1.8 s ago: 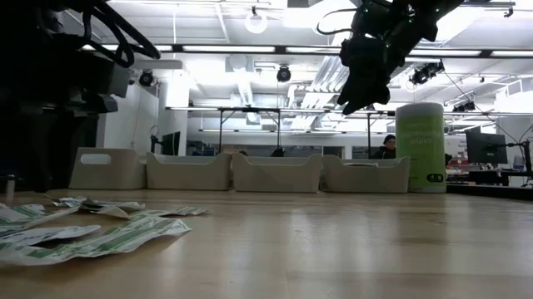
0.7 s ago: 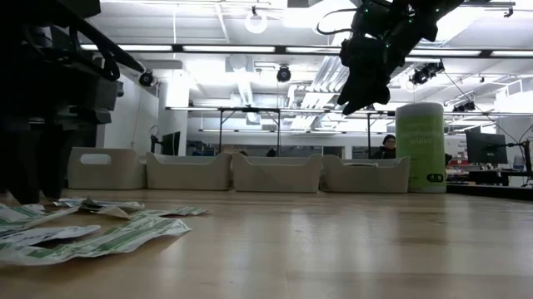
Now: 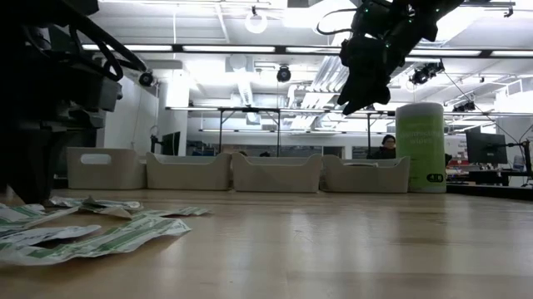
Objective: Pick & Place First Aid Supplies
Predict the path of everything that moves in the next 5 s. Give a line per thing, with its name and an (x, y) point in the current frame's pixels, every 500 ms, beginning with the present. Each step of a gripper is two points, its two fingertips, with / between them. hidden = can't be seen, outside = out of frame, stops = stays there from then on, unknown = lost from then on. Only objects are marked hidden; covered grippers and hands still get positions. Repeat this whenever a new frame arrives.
small flat packet: (45, 201) (58, 169) (75, 151) (94, 144) (113, 136) hidden hidden hidden hidden hidden hidden
white bandage packet: (97, 203) (106, 205) stops
robot's left gripper: (35, 217)/(35, 217) (54, 175)/(54, 175) (78, 116)/(78, 116) (104, 98)/(104, 98) (122, 116)/(122, 116) (121, 143)/(121, 143) (118, 156)/(118, 156) (111, 157)/(122, 157) (128, 147)/(137, 145) (138, 142)/(140, 139) (145, 130)/(139, 125)

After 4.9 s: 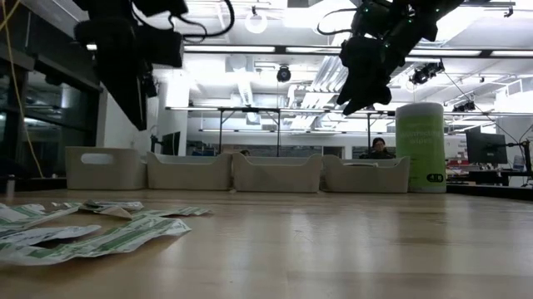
white bandage packet: (109, 205) (109, 205) (109, 205) (121, 205) (131, 204) (135, 202) (186, 172) (225, 156) (253, 150) (269, 154) hidden
robot's left gripper: (144, 129)/(140, 124) (144, 155)/(132, 152) (153, 189)/(134, 189) (144, 219)/(125, 225) (134, 224)/(131, 225) (137, 214)/(136, 214) (201, 167)/(201, 167) (263, 132)/(263, 132) (270, 133)/(270, 133) (271, 152)/(271, 152) (278, 160)/(278, 160)
robot's right gripper: (338, 104)/(343, 114) (338, 104)/(343, 113) (339, 104)/(344, 114) (339, 104)/(345, 114) (339, 104)/(344, 114) (339, 104)/(345, 114) (338, 104)/(344, 114) (338, 104)/(344, 114) (333, 99)/(337, 109) (327, 103)/(328, 118) (361, 100)/(360, 118)

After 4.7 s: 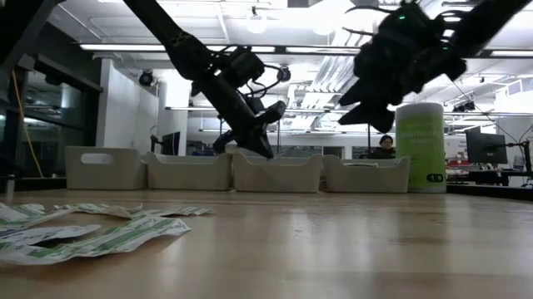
robot's left gripper: (273, 157)/(273, 157) (272, 167)/(272, 167) (261, 177)/(261, 177) (265, 171)/(268, 171) (276, 130)/(281, 128) (245, 103)/(247, 101) (209, 51)/(209, 48) (128, 79)/(117, 74) (126, 113)/(105, 107) (95, 143)/(53, 141) (142, 137)/(49, 140)
robot's right gripper: (337, 104)/(336, 122) (379, 94)/(376, 114) (404, 93)/(396, 115) (406, 94)/(399, 115) (408, 95)/(399, 114) (409, 98)/(399, 116) (410, 101)/(401, 119) (409, 101)/(401, 120) (409, 105)/(402, 124) (411, 113)/(405, 131) (417, 127)/(412, 145)

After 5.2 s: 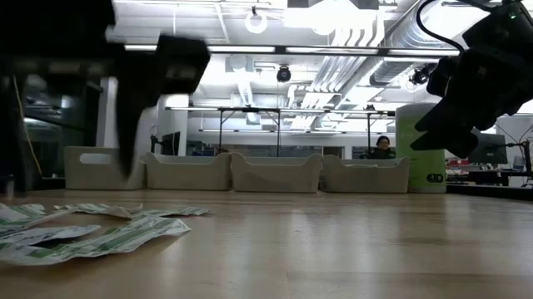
white bandage packet with blue print: (45, 235) (42, 238) (28, 240) (88, 142) (226, 40) (268, 80) (267, 114) (269, 142) hidden hidden hidden
robot's left gripper: (135, 165)/(40, 178) (76, 253)/outside (0, 290)/outside (112, 122)/(112, 122) (237, 30)/(237, 30) (269, 76)/(269, 76) (266, 113)/(266, 113) (271, 141)/(271, 141) (270, 144)/(275, 143) (268, 136)/(273, 134) (188, 117)/(192, 117)

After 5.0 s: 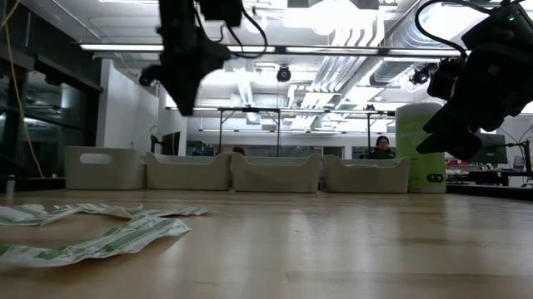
green-striped bandage packet: (13, 214) (13, 214) (13, 214) (13, 214) (13, 214) (13, 214) (16, 210) (30, 197) (137, 96) (212, 51) (236, 35)
robot's left gripper: (188, 117)/(192, 117) (112, 108)/(118, 105) (21, 141)/(44, 131) outside outside outside outside outside (113, 88)/(114, 88) (189, 42)/(189, 42) (218, 28)/(218, 28)
robot's right gripper: (426, 130)/(419, 149) (428, 129)/(420, 148) (428, 129)/(420, 148) (426, 129)/(420, 149) (426, 129)/(421, 150) (423, 130)/(419, 150) (421, 130)/(418, 150) (421, 130)/(418, 150) (395, 88)/(392, 111) (384, 56)/(379, 79) (337, 23)/(334, 44)

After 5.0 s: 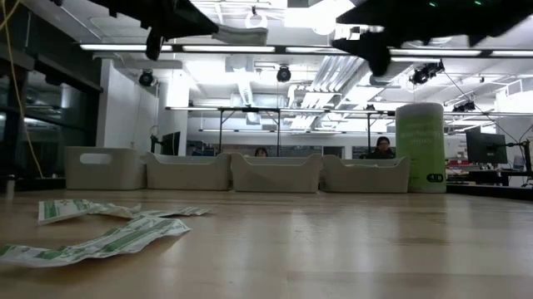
green-striped bandage packet: (236, 35) (239, 30) (240, 30) (254, 54) (268, 78) (298, 105) (338, 134) hidden hidden hidden hidden
robot's left gripper: (218, 28)/(218, 28) (220, 24)/(220, 24) (220, 23)/(220, 23) (220, 23)/(220, 23) (214, 32)/(219, 18) (184, 49)/(191, 31) (177, 62)/(185, 45) (176, 64)/(184, 48) (167, 76)/(175, 60) (90, 137)/(101, 117) (58, 166)/(63, 140)
robot's right gripper: (337, 23)/(334, 44) (270, 16)/(271, 36) (251, 20)/(253, 34) (254, 35)/(254, 35) (261, 57)/(261, 57) (326, 114)/(326, 114) (352, 132)/(352, 132) (351, 137)/(354, 137) (338, 135)/(348, 138) (313, 117)/(319, 125) (310, 113)/(314, 122)

